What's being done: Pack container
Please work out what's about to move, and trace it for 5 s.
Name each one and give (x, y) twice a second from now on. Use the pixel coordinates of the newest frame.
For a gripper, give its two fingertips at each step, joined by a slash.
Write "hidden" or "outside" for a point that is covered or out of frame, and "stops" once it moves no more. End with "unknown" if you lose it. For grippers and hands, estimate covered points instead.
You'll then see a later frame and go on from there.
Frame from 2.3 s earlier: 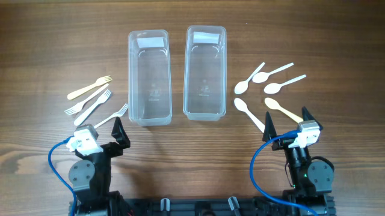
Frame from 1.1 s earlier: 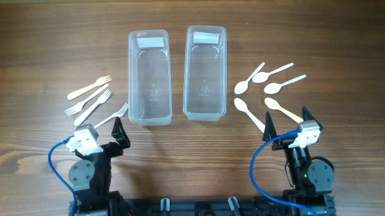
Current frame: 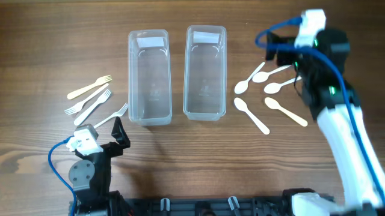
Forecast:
small white plastic spoon: (271, 73) (271, 73) (271, 73) (271, 73) (271, 73) (271, 74) (270, 74) (269, 75) (270, 40) (230, 42) (202, 72)
robot's right gripper: (267, 33)/(301, 32) (266, 22)/(285, 23) (272, 47)/(281, 53) (274, 63)/(280, 71) (269, 71)/(276, 79) (268, 73)/(273, 79) (267, 75)/(270, 79) (268, 76)/(268, 77) (273, 39)/(273, 40) (225, 41)/(226, 41) (197, 59)/(204, 59)

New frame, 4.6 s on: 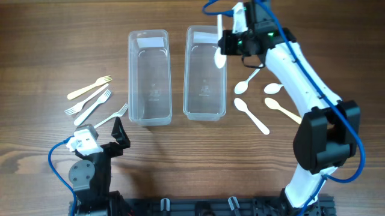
small white plastic spoon: (220, 44) (197, 79) (198, 78) (198, 78) (198, 78) (198, 78) (198, 78) (198, 78) (196, 78) stops
small white plastic spoon: (248, 80) (248, 80) (248, 80) (248, 80) (248, 77) (249, 61) (249, 46) (233, 45) (210, 66) (215, 77) (215, 77)
robot's right gripper: (218, 45)/(218, 45) (197, 59)/(205, 59) (248, 33)/(254, 36) (256, 59)/(261, 63) (251, 73)/(257, 80) (245, 81)/(251, 87) (249, 80)/(249, 80) (229, 34)/(229, 34) (205, 55)/(221, 57) (248, 35)/(262, 40) (296, 66)/(305, 75)

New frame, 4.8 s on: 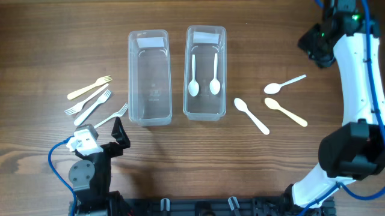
small white plastic spoon: (282, 85) (282, 85) (282, 85) (283, 87) (251, 76) (218, 66) (207, 71) (206, 83) (206, 87) stops
robot's right gripper: (305, 50)/(315, 60) (289, 79)/(296, 89) (281, 83)/(288, 92) (281, 88)/(284, 92) (282, 75)/(282, 76) (219, 53)/(219, 53) (200, 62)/(222, 63) (239, 75)/(261, 68) (252, 97)/(268, 86) (251, 98)/(269, 84) (276, 100)/(296, 89)

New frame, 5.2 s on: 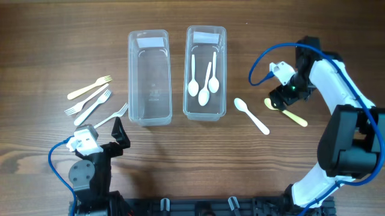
cream plastic spoon: (285, 112) (286, 110) (285, 89) (234, 53) (216, 77) (212, 84) stops
large white plastic spoon: (250, 115) (250, 115) (250, 115) (250, 115) (250, 115) (250, 115) (250, 115) (250, 115) (252, 114) (251, 91) (224, 53)
robot's right gripper: (274, 108)/(293, 94) (275, 111)/(285, 104) (283, 87)/(284, 87) (231, 46)/(233, 46) (193, 61)/(213, 55) (253, 67)/(279, 53) (250, 118)/(266, 107) (249, 131)/(266, 117) (249, 120)/(259, 112) (259, 86)/(260, 86) (218, 58)/(220, 58)

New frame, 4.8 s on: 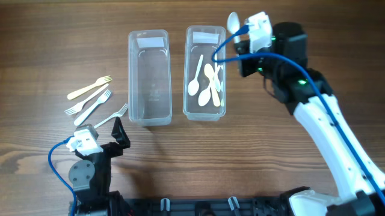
large white plastic spoon: (237, 40) (199, 80) (201, 91) stops
robot's left gripper: (88, 125)/(117, 118) (88, 125)/(117, 118) (88, 125)/(117, 118) (88, 125)/(117, 118) (73, 122)/(105, 112) (41, 83)/(81, 71) (85, 106)/(112, 88) (103, 141)/(108, 111) (107, 123)/(108, 94) (117, 126)/(118, 103) (117, 121)/(118, 107)
robot's right gripper: (234, 46)/(236, 46) (191, 62)/(210, 59) (270, 22)/(301, 26) (286, 24)/(318, 28) stops

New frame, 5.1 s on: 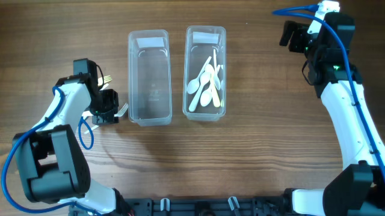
thin white plastic fork: (109, 118) (109, 121) (109, 122) (111, 116) (95, 92) (111, 71) (136, 51) (147, 73) (153, 86) stops
robot's left gripper: (117, 121)/(118, 107) (117, 123)/(118, 115) (119, 118)/(119, 118) (120, 111)/(120, 111) (103, 88)/(103, 88) (109, 44)/(109, 44) (142, 62)/(142, 62) (132, 70)/(159, 75) (69, 85)/(93, 61) (77, 116)/(80, 85) (95, 119)/(92, 107)

